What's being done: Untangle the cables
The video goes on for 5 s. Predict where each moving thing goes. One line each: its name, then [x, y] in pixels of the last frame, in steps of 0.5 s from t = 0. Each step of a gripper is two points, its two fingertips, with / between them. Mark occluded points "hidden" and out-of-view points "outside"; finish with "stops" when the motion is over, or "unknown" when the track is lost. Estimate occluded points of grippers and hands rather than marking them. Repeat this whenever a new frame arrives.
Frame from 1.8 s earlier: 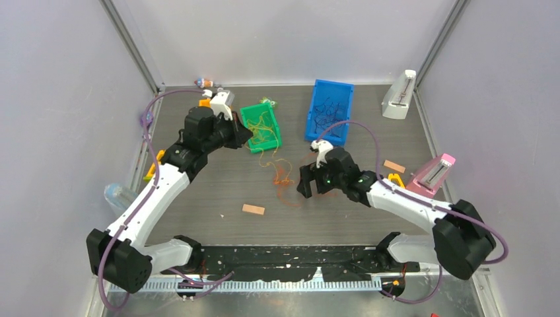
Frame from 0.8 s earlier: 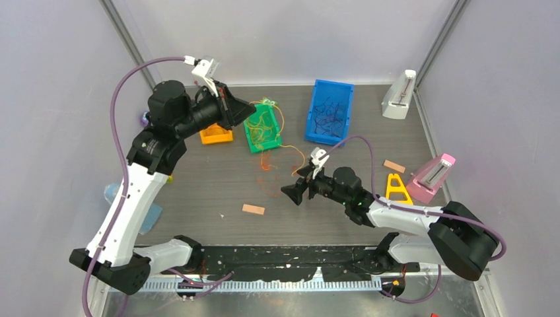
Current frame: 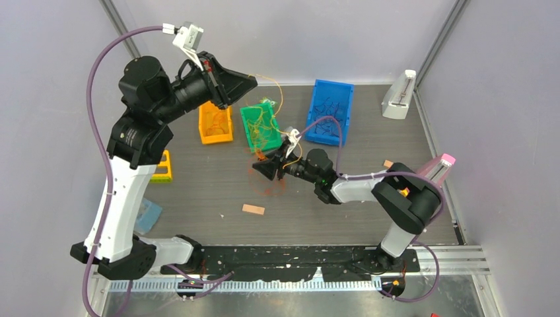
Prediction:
yellow cable: [270, 123] [243, 106] [208, 105] [185, 108] [204, 96] [245, 93] [259, 87] [261, 93] [264, 84] [268, 86] [266, 109]
orange cable: [267, 169] [284, 167] [319, 172] [343, 176] stops
robot's left gripper: [257, 80]/[257, 80] [200, 60]/[201, 60] [179, 85]/[180, 85] [160, 100]/[161, 99] [179, 87]/[180, 87] [216, 66]/[217, 66] [235, 60]/[236, 60] [242, 75]/[242, 74] [250, 89]/[251, 88] [242, 52]/[243, 51] [247, 99]/[247, 99]
robot's right gripper: [254, 165]/[258, 158] [299, 167]/[300, 167] [366, 167]/[366, 168] [399, 181]/[400, 181] [368, 161]/[387, 174] [352, 161]/[371, 170] stops

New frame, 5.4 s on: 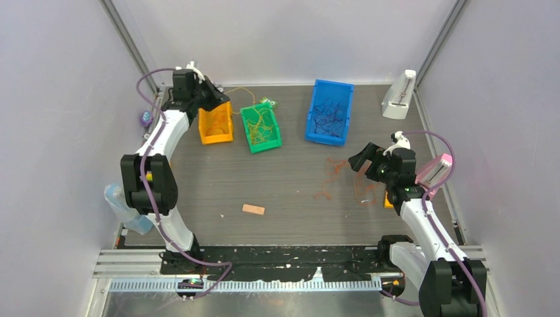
yellow cable: [251, 109] [248, 111] [270, 112] [258, 117] [257, 120] [261, 124] [263, 132] [269, 134] [277, 134] stops
robot's left gripper: [229, 99]/[229, 98] [222, 103]/[222, 102] [252, 88]/[252, 88] [232, 99]/[233, 99] [229, 108]/[229, 108] [239, 109]/[239, 109] [255, 123]/[256, 123] [246, 117]/[256, 118] [244, 111]/[259, 113] [251, 122]/[266, 124] [232, 145]/[250, 143]
robot's right gripper: [350, 159]/[369, 167] [350, 159]/[369, 167] [350, 160]/[369, 168] [350, 160]/[369, 168] [348, 161]/[367, 168] [317, 155]/[337, 154] [293, 146]/[312, 142] [308, 151]/[330, 149] [328, 160]/[350, 160] [311, 154]/[325, 153] [283, 121]/[293, 120]

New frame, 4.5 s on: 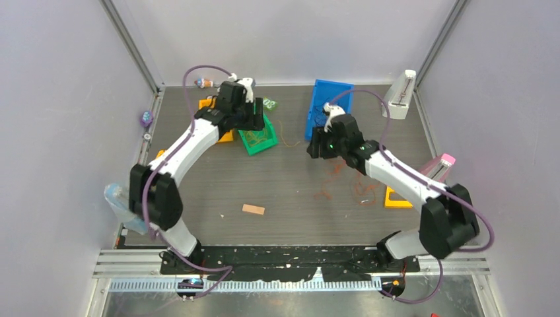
yellow cable: [279, 136] [279, 136] [280, 134] [273, 129] [265, 130] [264, 135] [267, 138] [273, 143] [275, 146] stops
green bin: [255, 130] [255, 130] [255, 130] [255, 130] [255, 130] [255, 130] [258, 132] [264, 136] stops
robot's left gripper: [248, 123]/[264, 124] [230, 146]/[248, 144] [221, 149]/[240, 146] [221, 150]/[239, 148] [221, 151]/[238, 150] [221, 153]/[238, 151] [221, 153]/[238, 152] [221, 154]/[239, 152] [221, 154]/[239, 152] [229, 156]/[248, 155] [265, 171]/[286, 177]
robot's right gripper: [308, 151]/[321, 149] [282, 120]/[291, 120] [279, 130]/[281, 130] [280, 116]/[280, 115] [257, 122]/[258, 122] [253, 133]/[253, 133] [259, 142]/[259, 142] [260, 147]/[273, 144] [253, 123]/[269, 119] [286, 140]/[310, 135] [355, 171]/[380, 178]

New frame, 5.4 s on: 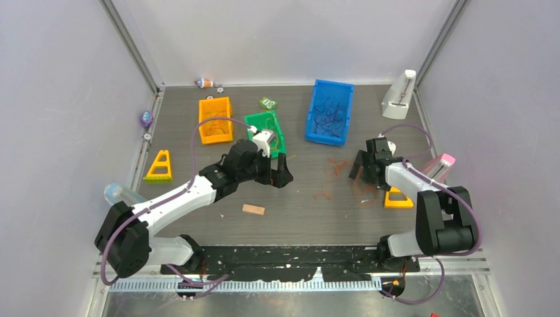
orange cable: [346, 177] [340, 178] [317, 185] [310, 187] [309, 188] [301, 181] [283, 164] [236, 120] [215, 111] [215, 123] [215, 123]
robot's left gripper: [271, 170]/[292, 177] [260, 161]/[282, 167] [269, 175]/[289, 179] [268, 178]/[289, 182] [278, 183]/[297, 186] [290, 187]/[290, 187] [271, 157]/[272, 157] [230, 124]/[231, 124] [212, 119]/[212, 119] [207, 113]/[208, 113] [208, 104]/[209, 104]
robot's right gripper: [354, 177]/[377, 186] [352, 175]/[352, 175] [318, 180]/[320, 180] [317, 177]/[339, 176] [314, 191]/[335, 192] [308, 192]/[309, 192] [285, 162]/[286, 162] [234, 119]/[235, 119] [209, 108]/[210, 108] [206, 115]/[220, 113] [209, 109]/[228, 106]

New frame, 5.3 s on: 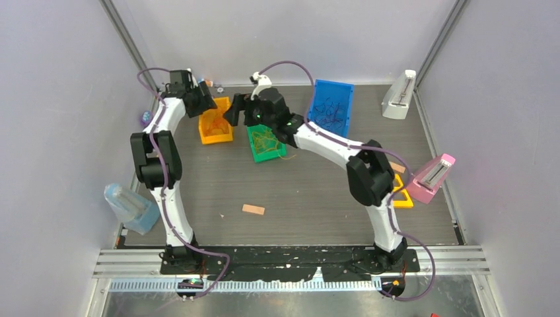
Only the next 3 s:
robot's left gripper: [203, 113]/[217, 106] [192, 107]/[213, 98] [188, 137]/[211, 130] [182, 166]/[206, 161] [183, 160]/[207, 158] [185, 154]/[210, 154] [187, 153]/[212, 154]
robot's right gripper: [224, 115]/[244, 112] [287, 129]/[307, 128] [328, 144]/[353, 140] [356, 150]/[382, 151] [362, 151]/[388, 153] [368, 149]/[393, 152] [360, 151]/[385, 150]

